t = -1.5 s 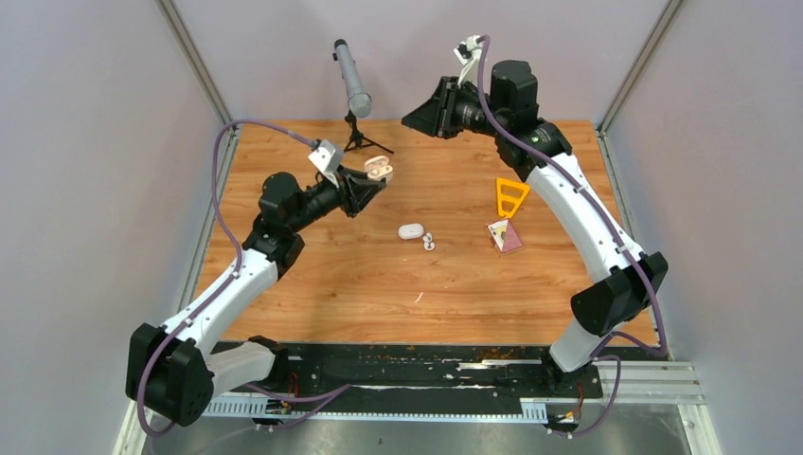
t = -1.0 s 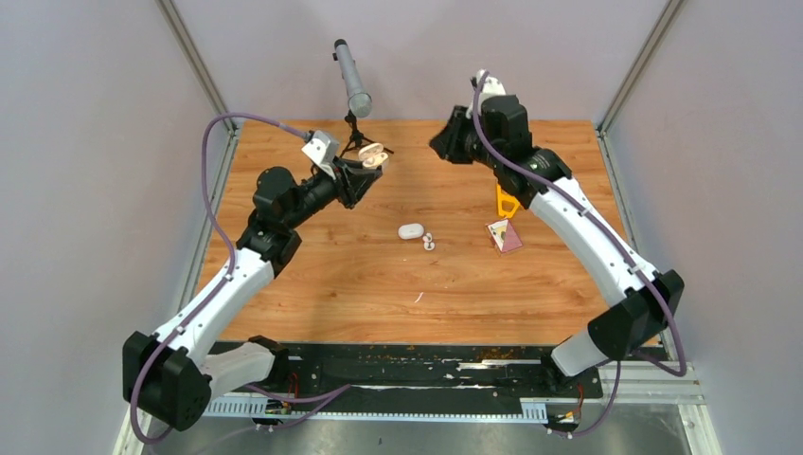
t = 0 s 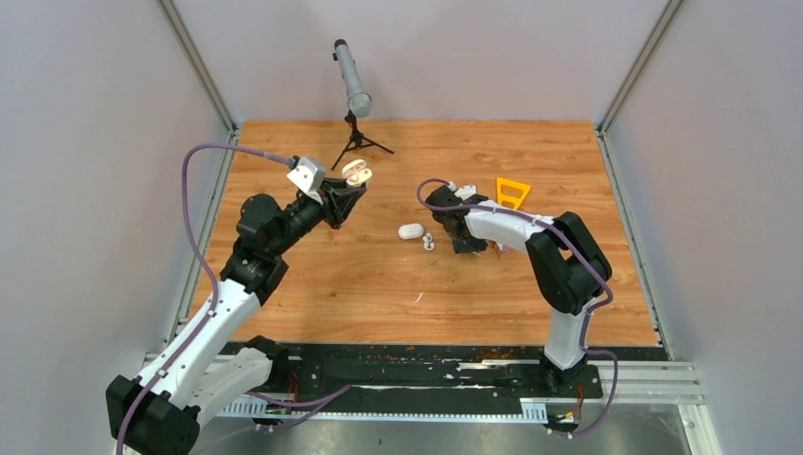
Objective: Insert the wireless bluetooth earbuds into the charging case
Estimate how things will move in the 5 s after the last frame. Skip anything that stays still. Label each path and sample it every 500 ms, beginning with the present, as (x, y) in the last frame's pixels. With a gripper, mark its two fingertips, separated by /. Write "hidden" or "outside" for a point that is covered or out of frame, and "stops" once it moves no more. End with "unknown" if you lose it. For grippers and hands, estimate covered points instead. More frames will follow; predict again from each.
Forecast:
cream charging case: (358, 173) (358, 178) (359, 182) (357, 182) (354, 181) (353, 180) (353, 180) (360, 184) (382, 196) (387, 201) (368, 199)
cream earbud: (477, 253) (476, 252) (474, 251) (474, 251) (471, 254) (470, 254) (469, 254) (460, 251) (430, 246) (416, 281) (420, 298)
robot's left gripper: (359, 181)/(365, 186) (360, 183)/(366, 188) (359, 189)/(365, 195) (356, 189)/(362, 195) (354, 188)/(360, 194) (352, 187)/(358, 193) (352, 187)/(358, 193) (356, 193)/(362, 198) (384, 206)/(389, 211) (388, 211)/(392, 216) (360, 206)/(365, 211)
robot's right gripper: (470, 250)/(479, 249) (454, 222)/(475, 218) (480, 244)/(482, 233) (479, 250)/(478, 238) (474, 255)/(471, 244) (473, 254)/(471, 248) (472, 253)/(471, 248) (469, 240)/(469, 235) (445, 193)/(446, 188) (444, 206)/(444, 202) (432, 267)/(432, 261)

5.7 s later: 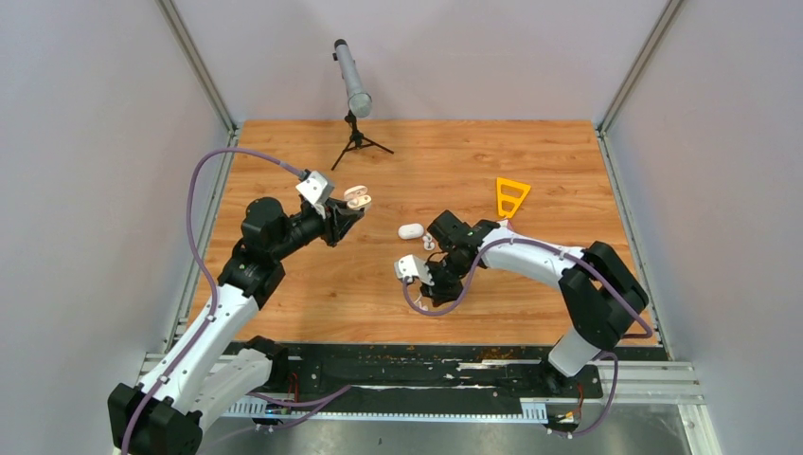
cream charging case: (358, 199) (356, 197) (355, 196) (354, 195) (354, 195) (354, 195) (355, 195) (355, 195) (356, 196) (364, 204) (374, 210)
robot's left gripper: (357, 206)/(362, 211) (356, 205)/(362, 211) (355, 205)/(360, 210) (354, 204)/(360, 209) (354, 204)/(360, 209) (354, 204)/(360, 209) (355, 204)/(360, 209) (355, 204)/(360, 209) (355, 204)/(360, 209) (365, 214)/(370, 219) (378, 224)/(382, 229)
robot's right gripper: (434, 305)/(432, 299) (423, 298)/(419, 289) (428, 315)/(419, 301) (424, 322)/(417, 312) (412, 312)/(409, 305) (412, 311)/(410, 300) (417, 310)/(416, 303) (418, 308)/(417, 301) (424, 301)/(424, 297) (420, 255)/(421, 251) (402, 212)/(402, 207)

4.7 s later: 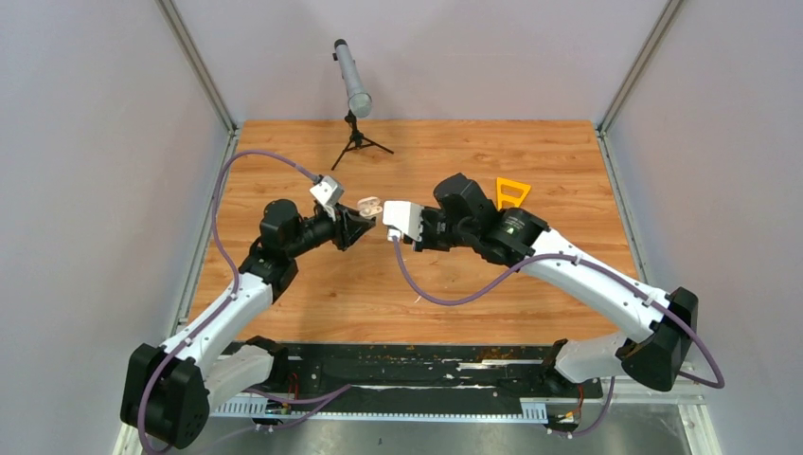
cream charging case: (369, 207) (378, 212) (383, 213) (383, 211) (384, 210) (385, 210) (384, 209) (384, 210) (385, 211) (385, 222) (385, 227)
cream earbud: hidden (386, 209) (386, 207) (386, 207) (388, 208) (389, 210) (389, 210) (389, 212) (390, 215) (390, 226) hidden
robot's left gripper: (370, 217)/(374, 221) (383, 225)/(386, 231) (388, 224)/(391, 229) (389, 220)/(392, 226) (389, 219)/(392, 225) (389, 219)/(392, 224) (388, 217)/(391, 222) (385, 218)/(388, 223) (383, 214)/(386, 221) (385, 228)/(387, 235) (386, 234)/(388, 242)
robot's right gripper: (414, 234)/(414, 230) (393, 209)/(393, 203) (386, 204)/(386, 199) (389, 209)/(389, 205) (393, 206)/(392, 201) (393, 207)/(393, 203) (393, 210)/(392, 206) (394, 214)/(391, 205) (407, 224)/(402, 203) (418, 223)/(415, 187) (404, 251)/(396, 219)

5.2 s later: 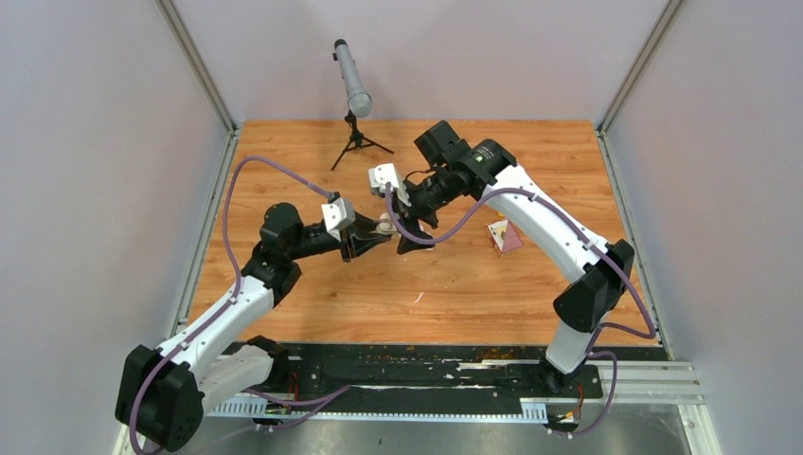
cream charging case: (385, 226) (381, 224) (358, 242) (359, 259) stops
white oval charging case: hidden (410, 231) (410, 231) (410, 231) (410, 231) hidden hidden (401, 188) (401, 184) (401, 180) (400, 178)
robot's left gripper: (388, 227)/(390, 235) (381, 230)/(385, 235) (355, 247)/(360, 248) (359, 265)/(363, 263) (337, 265)/(353, 261) (326, 241)/(342, 242) (336, 198)/(350, 208) (366, 175)/(375, 196) (391, 171)/(397, 180) (381, 169)/(388, 180) (396, 175)/(401, 186)
robot's right gripper: (399, 252)/(391, 220) (422, 236)/(426, 203) (440, 220)/(448, 202) (423, 226)/(424, 208) (418, 239)/(413, 217) (414, 238)/(412, 227) (406, 196)/(405, 177) (401, 197)/(400, 179) (399, 191)/(399, 173) stops

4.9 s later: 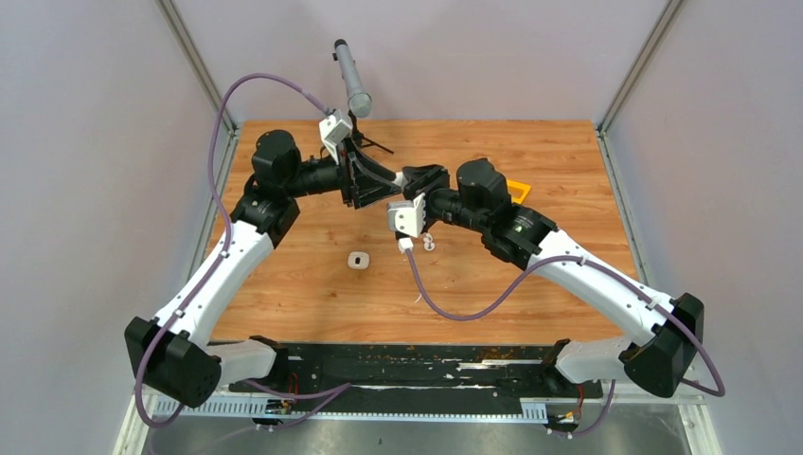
white oval charging case: (400, 178) (399, 174) (397, 174) (396, 182) (396, 190) (400, 207) (405, 210) (407, 207) stops
robot's left gripper: (395, 176)/(400, 188) (390, 163)/(397, 176) (399, 171)/(403, 180) (404, 171)/(405, 175) (402, 180)/(403, 185) (396, 215)/(396, 223) (406, 212)/(406, 220) (408, 204)/(409, 218) (406, 208)/(409, 223) (410, 205)/(411, 217) (410, 205)/(412, 214)
robot's right gripper: (403, 189)/(402, 172) (402, 184)/(402, 167) (399, 179)/(400, 162) (400, 177)/(401, 160) (420, 200)/(427, 162) (429, 209)/(428, 184) (418, 225)/(414, 205) (416, 215)/(414, 205) stops

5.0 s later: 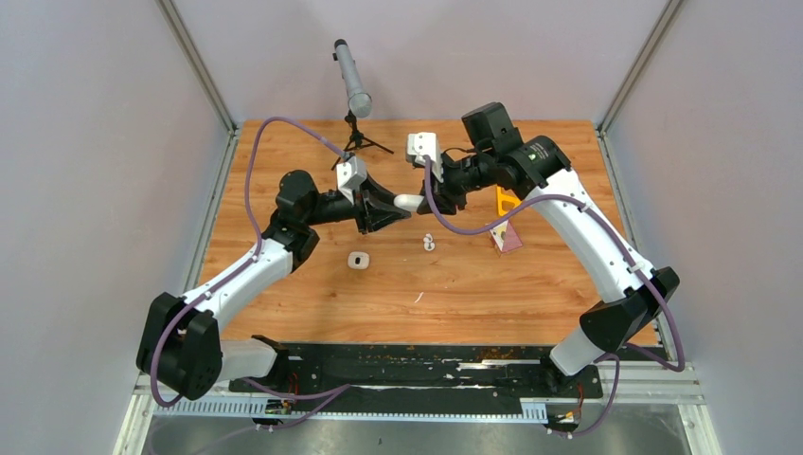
white oval charging case: (409, 202) (408, 201) (408, 201) (411, 202) (413, 202) (397, 195) (375, 196) (369, 193) stops
robot's left gripper: (410, 205)/(412, 214) (410, 203)/(412, 213) (411, 204)/(413, 212) (412, 209)/(413, 217) (412, 208)/(413, 216) (396, 202)/(398, 209) (372, 203)/(375, 210) (366, 200)/(370, 206) stops
robot's right gripper: (418, 210)/(419, 200) (417, 209)/(418, 199) (416, 212)/(418, 197) (413, 202)/(417, 186) (415, 188)/(419, 173) (460, 184)/(464, 178) (441, 262)/(440, 255) (430, 251)/(428, 243) stops

